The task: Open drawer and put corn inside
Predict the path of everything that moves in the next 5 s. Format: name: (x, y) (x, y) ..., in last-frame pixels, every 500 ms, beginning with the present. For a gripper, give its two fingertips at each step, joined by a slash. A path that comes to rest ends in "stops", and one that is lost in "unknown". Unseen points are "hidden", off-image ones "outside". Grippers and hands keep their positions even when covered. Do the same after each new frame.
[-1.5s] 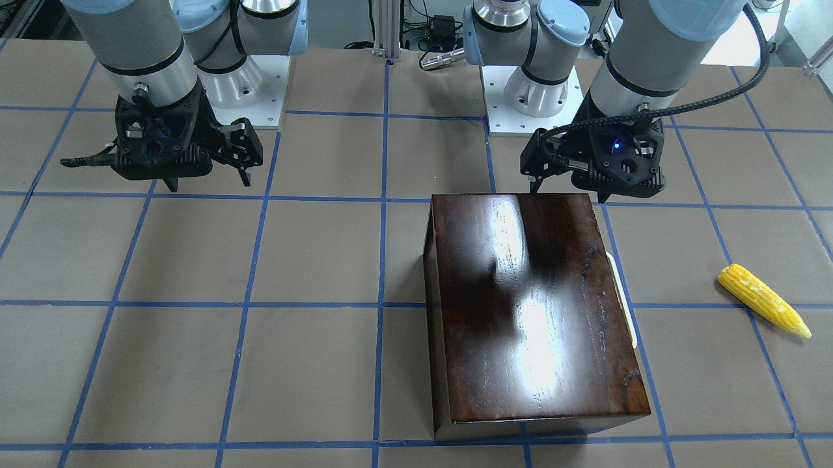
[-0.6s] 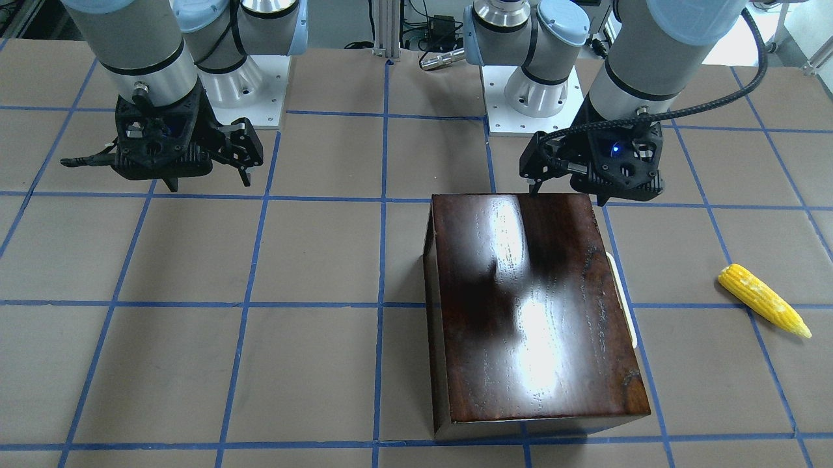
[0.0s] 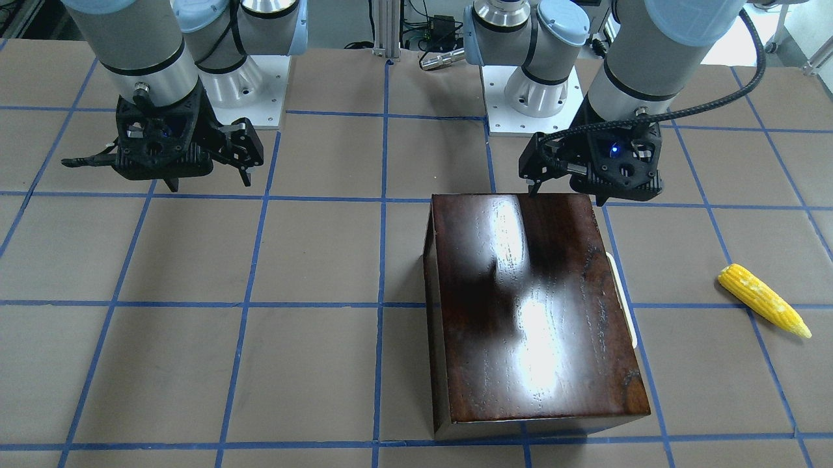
robot's left gripper: (593, 202)/(532, 195) (592, 204)/(531, 197) (632, 212)/(571, 208) (705, 223)/(647, 226) (739, 255)/(680, 252) (721, 281)/(667, 273) (704, 295)/(659, 288) (683, 296)/(641, 290) (670, 300)/(628, 292) (660, 305)/(620, 297) (655, 307)/(616, 300)

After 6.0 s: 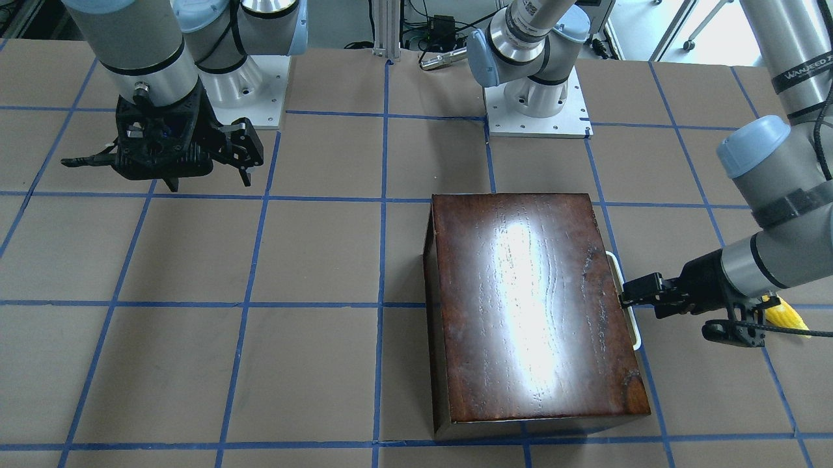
wooden drawer with white handle: (544, 309) (548, 309) (552, 309) (555, 309) (559, 309) (565, 309) (570, 309) (577, 309) (586, 309) (596, 309) (606, 309)
robot's left gripper: (653, 313)/(614, 305) (661, 321)/(621, 313) (665, 325)/(625, 317) (671, 326)/(630, 316) (674, 328)/(633, 316) (680, 333)/(638, 319) (687, 335)/(645, 320) (693, 334)/(651, 319) (704, 332)/(662, 317) (718, 332)/(675, 316) (734, 332)/(691, 314)

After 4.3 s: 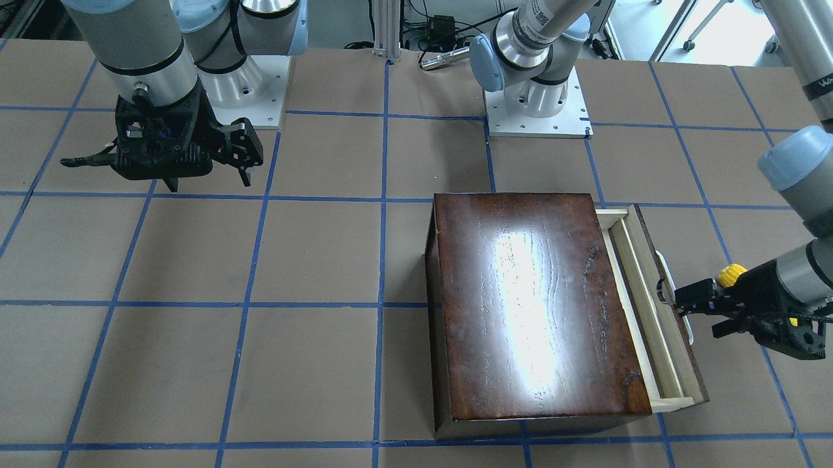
wooden drawer with white handle: (592, 309) (602, 309) (613, 309) (624, 309) (633, 309) stops
robot's left gripper: (710, 332)/(667, 317) (727, 331)/(684, 315) (739, 332)/(697, 314) (749, 333)/(705, 316) (765, 330)/(720, 311) (794, 302)/(750, 290) (802, 286)/(767, 289) (803, 280)/(772, 292) (800, 287)/(768, 303) (785, 294)/(755, 311) (778, 294)/(749, 311)

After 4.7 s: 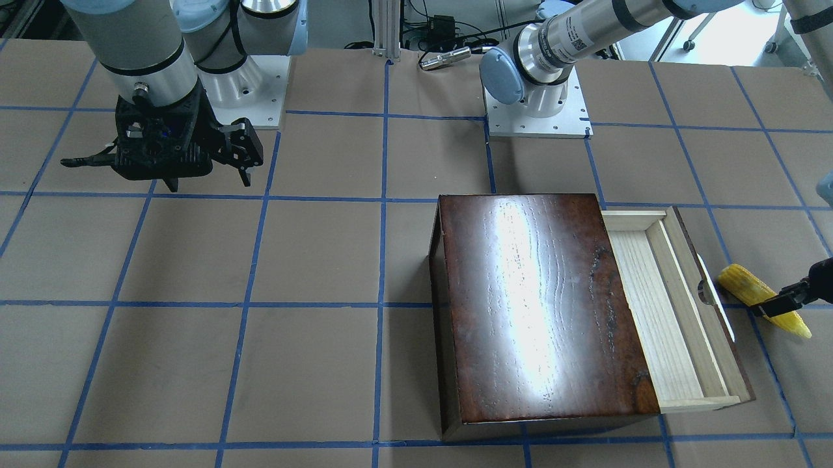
yellow corn cob: (764, 300) (773, 298) (781, 296) (790, 294) (812, 270) (791, 269) (739, 284) (686, 298) (661, 312) (660, 325) (668, 326)
robot's left gripper: (780, 295)/(751, 312) (776, 292)/(748, 308) (768, 295)/(754, 303) (789, 289)/(774, 295) outside/(818, 280) (800, 266)/(783, 265) (718, 279)/(701, 275) (679, 293)/(664, 290) (660, 304)/(647, 301) (676, 308)/(642, 300) (709, 301)/(650, 293)

